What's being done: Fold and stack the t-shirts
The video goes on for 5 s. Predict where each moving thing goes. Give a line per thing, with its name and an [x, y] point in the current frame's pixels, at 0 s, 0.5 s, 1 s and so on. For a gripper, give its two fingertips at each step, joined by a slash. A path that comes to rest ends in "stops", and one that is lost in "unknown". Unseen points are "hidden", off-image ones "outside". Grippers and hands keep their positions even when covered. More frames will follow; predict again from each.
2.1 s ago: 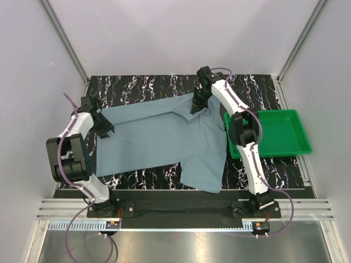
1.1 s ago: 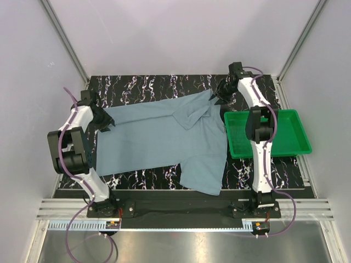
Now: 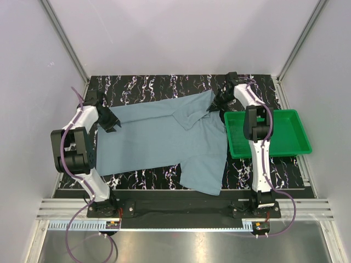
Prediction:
robot's left gripper: [116, 130]/[120, 126] [114, 123]/[119, 120] [117, 126]/[122, 122] [117, 125]/[122, 121] [117, 123]/[122, 120] [126, 126]/[131, 123] [113, 111]/[118, 108] [109, 118]/[113, 114] [109, 123]/[113, 119] [106, 125]/[109, 121] [106, 122]/[111, 117]
robot's right gripper: [208, 111]/[208, 111] [211, 108]/[211, 108] [210, 117]/[215, 121] [210, 118]/[212, 120] [210, 123]/[210, 124] [211, 112]/[218, 116] [211, 94]/[219, 98] [210, 93]/[218, 97] [213, 97]/[215, 98] [217, 95]/[217, 95] [216, 94]/[224, 98]

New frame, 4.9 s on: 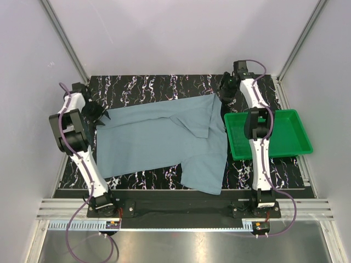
robot's left gripper: [105, 124]/[110, 119] [152, 119]/[155, 118] [182, 129]/[183, 128] [183, 130]/[184, 130] [185, 129]/[187, 128] [185, 129]/[187, 127] [186, 128]/[186, 128] [184, 129]/[184, 129] [181, 130]/[181, 130] [175, 137]/[175, 137] [174, 137]/[174, 137]
robot's right gripper: [215, 92]/[223, 96] [208, 104]/[217, 107] [207, 117]/[217, 120] [208, 118]/[217, 121] [209, 120]/[218, 122] [209, 121]/[218, 123] [210, 121]/[218, 124] [210, 126]/[218, 128] [206, 129]/[215, 132] [204, 132]/[212, 135] [205, 137]/[210, 139]

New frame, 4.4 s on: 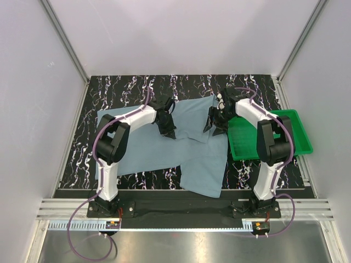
robot's left gripper: [175, 138]/[175, 138] [174, 137]/[174, 137] [175, 137]/[175, 137] [173, 138]/[173, 138] [172, 138]/[172, 138] [172, 138]/[172, 138] [170, 139]/[172, 139] [155, 123]/[160, 121] [114, 120]/[116, 118] [110, 127]/[112, 125] [109, 127]/[112, 124]
robot's right gripper: [204, 132]/[213, 135] [205, 136]/[210, 138] [204, 138]/[209, 140] [206, 135]/[206, 135] [204, 133]/[208, 134] [206, 130]/[206, 130] [210, 131]/[211, 131] [206, 105]/[213, 108] [210, 96]/[213, 97] [213, 95]/[216, 97] [217, 92]/[221, 95]

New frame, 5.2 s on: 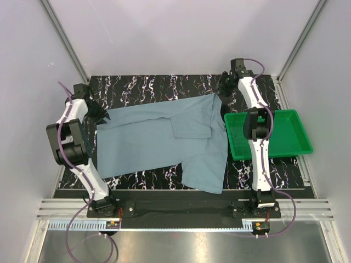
robot's left gripper: [107, 122]/[109, 119] [110, 143]/[113, 141] [104, 154]/[107, 151] [104, 155]/[107, 152] [106, 155]/[109, 152] [111, 155]/[114, 152] [108, 155]/[111, 152] [106, 157]/[109, 153] [98, 174]/[100, 170] [96, 179]/[98, 174] [98, 180]/[100, 173]
robot's right gripper: [213, 92]/[218, 95] [191, 115]/[199, 116] [207, 166]/[216, 167] [218, 194]/[228, 198] [214, 185]/[221, 189] [214, 186]/[221, 190] [216, 189]/[221, 193] [218, 187]/[218, 187] [217, 170]/[217, 170] [223, 174]/[223, 174] [224, 174]/[224, 174]

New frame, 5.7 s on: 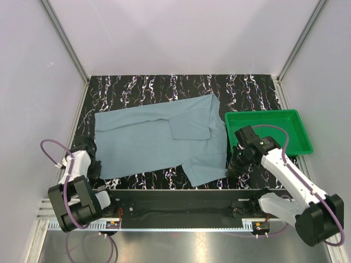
blue-grey t-shirt: [165, 139] [162, 140] [161, 131] [160, 128] [160, 127] stops
robot's left gripper: [97, 177]/[97, 177] [87, 169]/[87, 169] [87, 147]/[87, 147] [88, 137]/[88, 137] [90, 132]/[90, 132] [91, 128]/[91, 128] [92, 127]/[92, 127] [90, 127]/[93, 125] [80, 126]/[89, 119] [85, 133]/[94, 126] [93, 135]/[99, 130]
robot's right gripper: [227, 175]/[227, 175] [225, 163]/[225, 163] [223, 124]/[223, 124] [221, 113]/[221, 113] [217, 105]/[217, 105] [217, 107]/[217, 107] [217, 107]/[217, 107] [214, 107]/[214, 107] [208, 93]/[214, 100] [206, 91]/[214, 99] [194, 117]/[203, 122]

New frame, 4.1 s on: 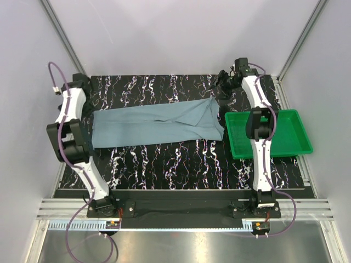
robot's left gripper: [75, 127]/[86, 119] [93, 133]/[100, 127] [89, 137]/[95, 132] [88, 139]/[95, 134] [93, 144]/[98, 140] [91, 145]/[97, 142] [93, 145]/[94, 144] [91, 148]/[91, 148] [91, 148]/[91, 148] [88, 150]/[92, 146] [90, 151]/[94, 148]
robot's right gripper: [207, 91]/[215, 98] [202, 95]/[210, 102] [196, 121]/[204, 125] [196, 124]/[204, 128] [196, 124]/[203, 128] [196, 125]/[204, 128] [196, 125]/[204, 128] [195, 120]/[199, 123] [196, 106]/[200, 108] [162, 103]/[163, 104] [162, 108]/[162, 108]

